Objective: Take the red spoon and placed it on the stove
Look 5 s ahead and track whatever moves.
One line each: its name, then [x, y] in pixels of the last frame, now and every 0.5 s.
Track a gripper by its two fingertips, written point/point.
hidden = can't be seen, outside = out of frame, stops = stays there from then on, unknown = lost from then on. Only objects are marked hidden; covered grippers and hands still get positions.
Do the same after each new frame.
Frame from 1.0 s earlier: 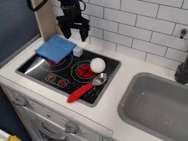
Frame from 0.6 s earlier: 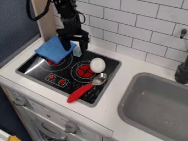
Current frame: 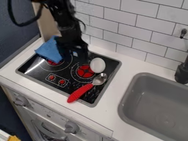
red-handled spoon: [87, 88] [87, 88] [87, 88] [87, 88] [88, 89] [94, 93] [101, 90] [97, 82] [94, 75] [79, 72] [61, 63]
white toy mushroom: [98, 65] [98, 65] [98, 65] [98, 65] [98, 65] [98, 65] hidden hidden hidden [79, 55] [67, 50]
black robot gripper: [67, 61]/[84, 64] [71, 83]/[87, 93] [68, 92]/[83, 105] [72, 92]/[82, 101] [74, 93]/[83, 100] [79, 96]/[88, 103] [86, 94]/[95, 101] [84, 85]/[93, 92] [83, 79]/[91, 84] [69, 75]/[78, 79] [52, 69]/[61, 71]

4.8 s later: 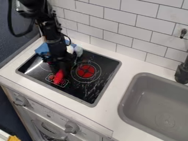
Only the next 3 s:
red-handled spoon: [66, 68] [55, 57] [55, 58] [61, 65] [69, 70] [73, 72] [73, 72]
white toy mushroom: [67, 50] hidden hidden hidden [51, 42] stops
black robot gripper: [57, 72]/[66, 76] [47, 65]/[56, 66] [47, 65]/[56, 66] [52, 70]/[62, 72] [59, 75]/[69, 78] [60, 77]/[76, 82] [61, 72]/[79, 78]

